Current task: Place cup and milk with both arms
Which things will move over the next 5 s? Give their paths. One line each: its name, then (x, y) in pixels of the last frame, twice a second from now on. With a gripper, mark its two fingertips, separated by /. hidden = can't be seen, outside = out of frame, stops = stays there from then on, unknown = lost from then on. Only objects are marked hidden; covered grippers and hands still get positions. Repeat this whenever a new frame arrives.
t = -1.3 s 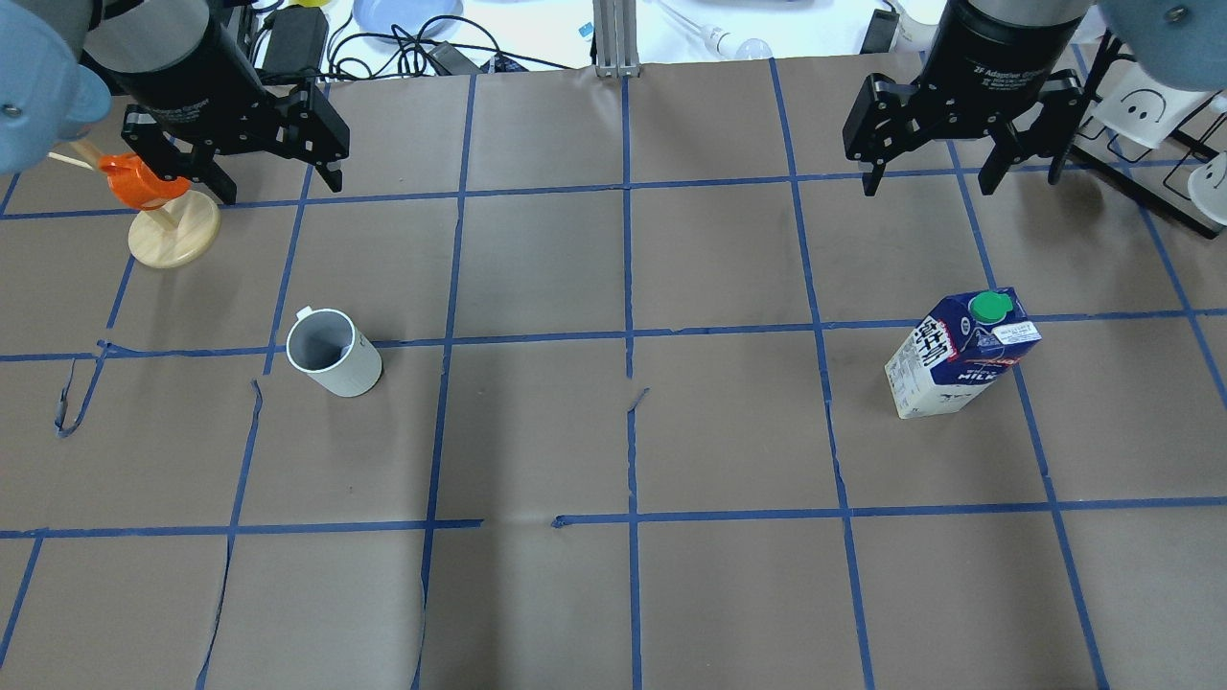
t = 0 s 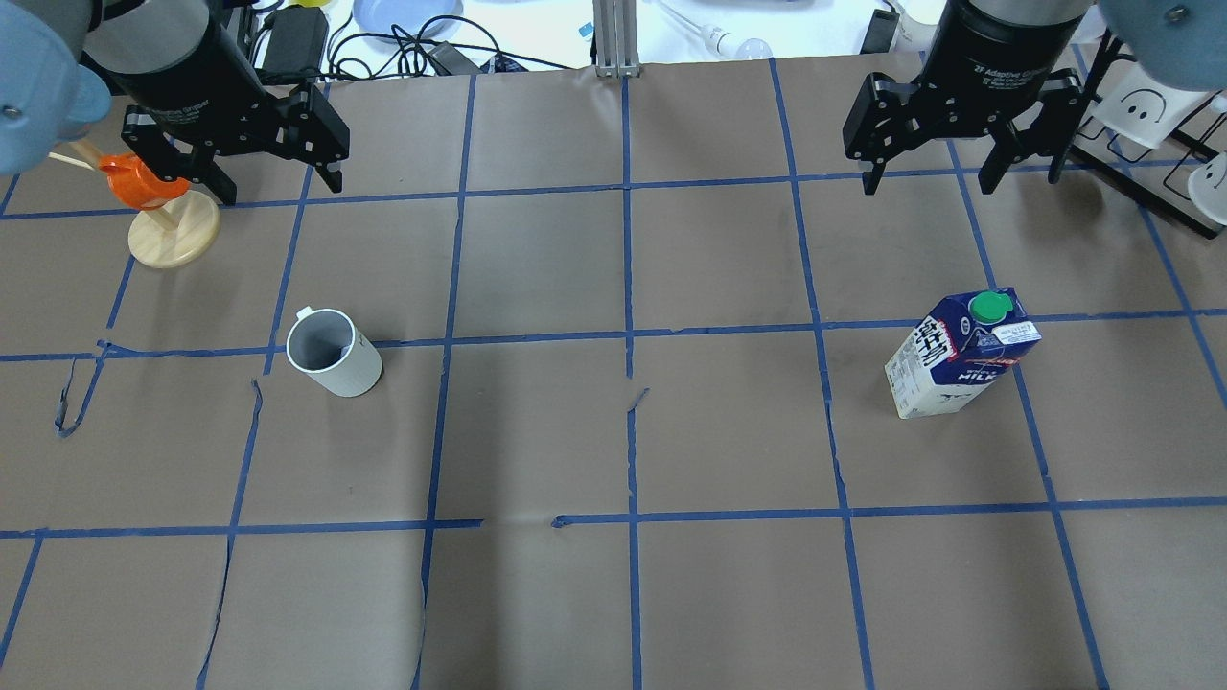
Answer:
white mug: (334, 353) (334, 353) (334, 353) (334, 353) (334, 353) (334, 353) (347, 342) (380, 317) (504, 295) (582, 319) (618, 332)
blue and white milk carton: (959, 355) (959, 355) (959, 355) (959, 355) (959, 355) (959, 355) (959, 355) (959, 355) (971, 351) (930, 329) (857, 319)
robot's left gripper: (237, 198)/(334, 185) (237, 198)/(334, 185) (238, 199)/(335, 185) (242, 219)/(333, 209) (232, 301)/(306, 300) (256, 338)/(324, 337) (281, 348)/(317, 349) (323, 321)/(326, 321) (469, 292)/(472, 292) (564, 321)/(567, 321) (581, 331)/(590, 330)
robot's right gripper: (872, 186)/(979, 186) (872, 187)/(979, 187) (872, 187)/(979, 187) (874, 196)/(980, 193) (914, 256)/(1007, 248) (950, 305)/(1035, 298) (947, 337)/(1029, 333) (952, 341)/(1016, 339) (970, 338)/(1015, 336) (951, 309)/(996, 307) (849, 302)/(894, 302)

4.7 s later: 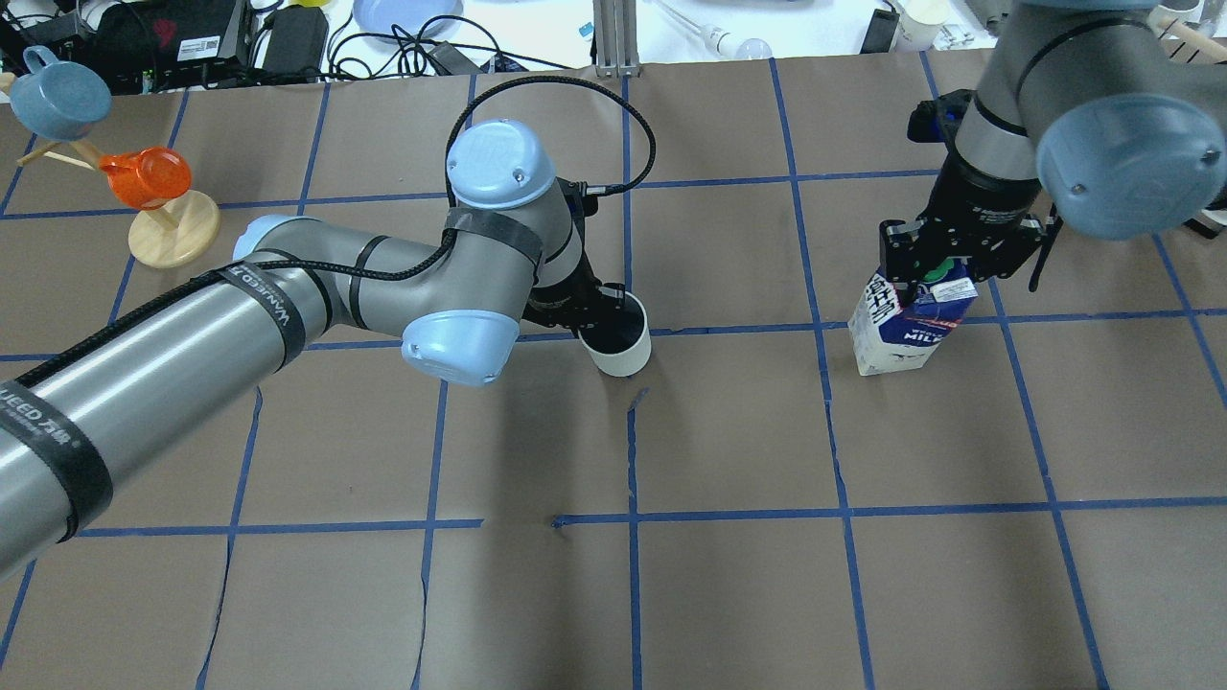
blue and white milk carton: (909, 318) (814, 320) (728, 322) (694, 324) stops
robot's left gripper: (580, 329)/(584, 329) (567, 318)/(596, 316) (469, 272)/(540, 265) (353, 227)/(429, 220) (287, 150)/(375, 144) (270, 146)/(361, 142) (266, 174)/(360, 171) (261, 187)/(357, 184) stops
robot's right gripper: (907, 300)/(952, 299) (800, 303)/(844, 305) (714, 305)/(757, 309) (676, 309)/(719, 313) (675, 309)/(718, 313) (665, 306)/(732, 312) (664, 279)/(749, 287) (708, 236)/(806, 236) (797, 191)/(900, 188) (864, 166)/(969, 163) (866, 166)/(971, 163)

